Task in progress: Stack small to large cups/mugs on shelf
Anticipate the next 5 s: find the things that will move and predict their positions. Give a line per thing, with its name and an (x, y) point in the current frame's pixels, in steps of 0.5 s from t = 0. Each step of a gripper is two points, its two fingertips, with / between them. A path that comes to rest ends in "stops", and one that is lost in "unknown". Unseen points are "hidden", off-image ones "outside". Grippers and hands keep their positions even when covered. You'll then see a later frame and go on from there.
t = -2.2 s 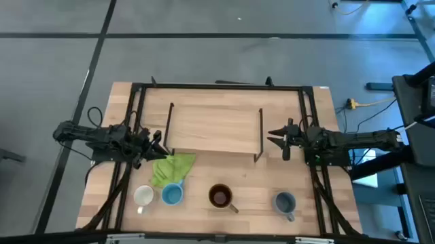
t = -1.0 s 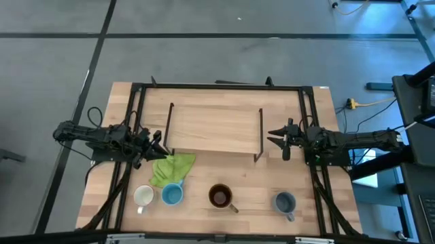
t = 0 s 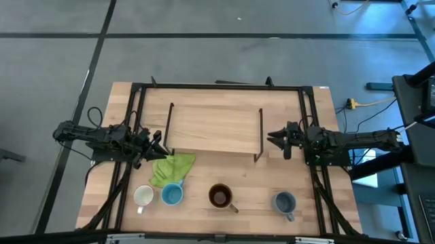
robot's left gripper: (168, 155)/(167, 158) (168, 155)/(167, 158) (168, 155)/(167, 158) (166, 137)/(165, 140) (158, 129)/(156, 132) (158, 130)/(156, 132) (158, 126)/(156, 128) (175, 142)/(175, 145) (203, 153)/(202, 156) (197, 149)/(197, 153) (181, 163)/(180, 166)

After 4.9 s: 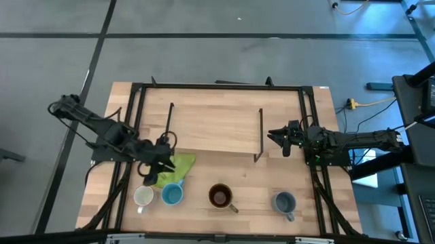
robot's left gripper: (176, 167)/(175, 171) (194, 152)/(193, 155) (187, 146)/(187, 149) (182, 153)/(181, 157) (201, 152)/(201, 155) (173, 164)/(173, 168) (163, 179)/(162, 182) (162, 178)/(162, 181) (164, 180)/(164, 183) (166, 183)/(167, 187) (168, 180)/(169, 183)
robot's right gripper: (267, 135)/(268, 132) (267, 135)/(268, 132) (272, 122)/(271, 121) (273, 119)/(274, 116) stops

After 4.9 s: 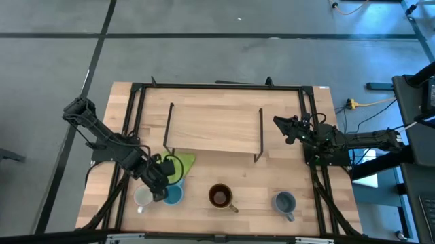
light blue mug: (173, 193) (173, 193) (173, 193) (173, 193) (171, 193) (173, 188) (181, 169) (195, 135) (195, 119) stops
robot's left gripper: (168, 181)/(169, 184) (166, 182)/(167, 186) (166, 184)/(167, 190) (167, 183)/(169, 189) (170, 185)/(170, 189) (174, 186)/(174, 187) (180, 153)/(180, 154) (194, 122)/(195, 123) (190, 111)/(190, 112) (188, 110)/(189, 110) (196, 116)/(196, 116)

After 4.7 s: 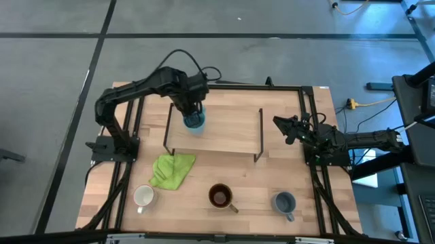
robot's left gripper: (193, 113)/(193, 114) (196, 114)/(196, 115) (197, 113)/(197, 115) (195, 114)/(196, 116) (196, 115)/(197, 116) (199, 115)/(199, 116) (198, 112)/(199, 114) (196, 118)/(197, 120) (197, 113)/(198, 116) (193, 110)/(194, 113) (184, 115)/(186, 119)

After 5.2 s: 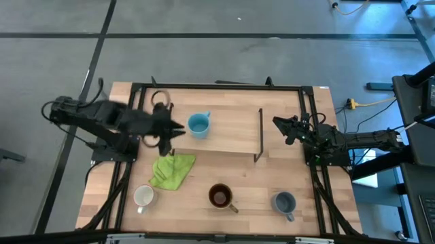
gray mug: (284, 204) (284, 204) (284, 204) (284, 204) (284, 204) (284, 204) (284, 204) (284, 204) (281, 202) (267, 191) (248, 174)
robot's left gripper: (185, 128)/(186, 132) (178, 141)/(178, 145) (176, 149)/(176, 153) (176, 147)/(176, 151) (174, 145)/(175, 149) (173, 145)/(174, 148) (173, 145)/(174, 149) (173, 145)/(174, 149) (174, 145)/(174, 149) (171, 146)/(172, 149) (168, 144)/(168, 148)
robot's right gripper: (273, 120)/(274, 117) (301, 121)/(295, 116) (305, 117)/(301, 111) (291, 115)/(287, 109) (289, 137)/(292, 132) (293, 183)/(297, 180) (289, 199)/(294, 196) (288, 198)/(293, 196) (293, 199)/(294, 198) (273, 188)/(274, 188) (252, 159)/(253, 159)

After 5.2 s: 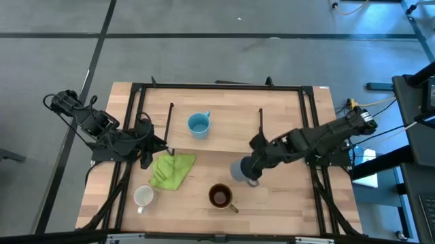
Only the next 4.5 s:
gray mug: (245, 170) (220, 167) (203, 168) (196, 170) (195, 173) (195, 176) (199, 180) (203, 197) (210, 216) (213, 226)
robot's right gripper: (250, 163)/(251, 162) (224, 160)/(224, 160) (206, 160)/(207, 160) (195, 166)/(196, 166) (198, 165)/(198, 165) (200, 168)/(201, 168) (206, 172)/(207, 172) (206, 189)/(207, 189) (214, 211)/(214, 210) (222, 220)/(222, 219)

